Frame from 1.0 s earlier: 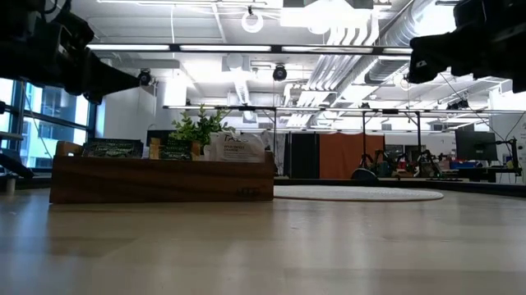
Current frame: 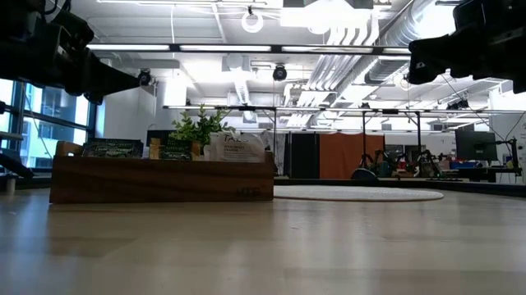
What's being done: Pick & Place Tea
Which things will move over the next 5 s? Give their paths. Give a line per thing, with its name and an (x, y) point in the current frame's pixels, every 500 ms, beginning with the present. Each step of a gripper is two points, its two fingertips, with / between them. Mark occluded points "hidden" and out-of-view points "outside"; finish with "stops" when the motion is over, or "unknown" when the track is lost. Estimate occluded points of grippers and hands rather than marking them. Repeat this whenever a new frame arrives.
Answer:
robot's right gripper: (410, 46)/(409, 46) (406, 50)/(404, 50) (389, 87)/(388, 87) (389, 91)/(388, 92) stops

